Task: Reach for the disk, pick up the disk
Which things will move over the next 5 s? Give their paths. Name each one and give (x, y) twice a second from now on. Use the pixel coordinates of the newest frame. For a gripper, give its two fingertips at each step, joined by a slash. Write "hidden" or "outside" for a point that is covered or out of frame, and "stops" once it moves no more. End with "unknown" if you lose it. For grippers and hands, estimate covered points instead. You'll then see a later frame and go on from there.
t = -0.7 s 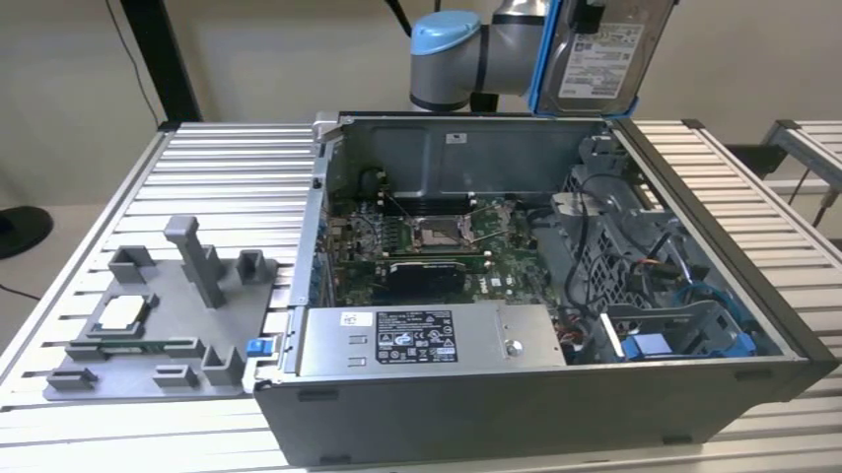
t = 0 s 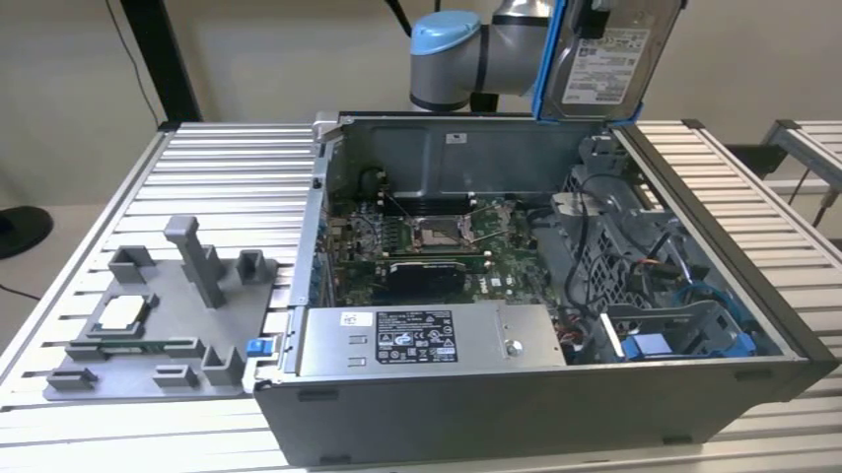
hard disk in blue caddy: (609, 37) (613, 41) (616, 43) (618, 45) (622, 48) (625, 51) (629, 55) (632, 58) (637, 62) (641, 66) (644, 69)
black robot gripper: (592, 37)/(587, 29) (595, 41)/(590, 33) (597, 43)/(592, 35) (600, 45)/(595, 37) (603, 48)/(597, 40) (605, 51)/(600, 43) (609, 55)/(604, 47) (612, 58)/(607, 51) (616, 62)/(611, 55) (620, 66)/(614, 58) (622, 69)/(617, 61)

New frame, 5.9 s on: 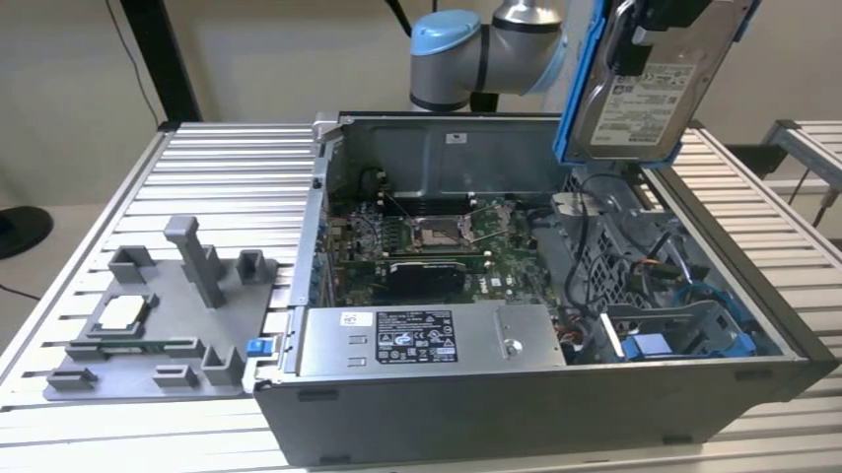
hard disk in blue caddy: (650, 74) (654, 77) (660, 81) (670, 87) (684, 94) (697, 102) (707, 109) (716, 114) (728, 121) (739, 129) (751, 136)
black robot gripper: (628, 74)/(622, 66) (631, 77)/(626, 69) (637, 81)/(631, 73) (647, 88)/(640, 79) (660, 97)/(654, 88) (674, 105)/(666, 95) (686, 112)/(678, 102) (696, 118)/(689, 109) (709, 126)/(701, 117) (722, 135)/(713, 125) (735, 143)/(725, 133)

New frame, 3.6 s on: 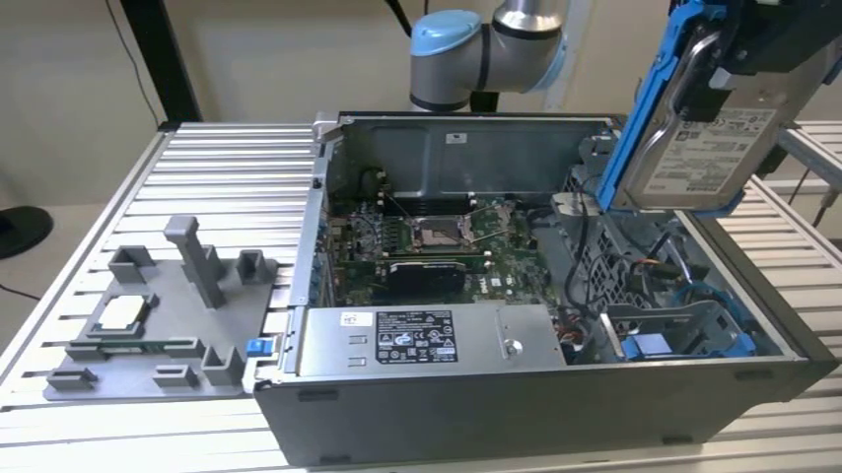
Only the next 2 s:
hard disk in blue caddy: (718, 116) (730, 123) (742, 130) (753, 138) (760, 142)
black robot gripper: (699, 120)/(691, 110) (712, 128)/(703, 118) (725, 136)/(716, 126) (738, 145)/(728, 134) (746, 150)/(735, 139)

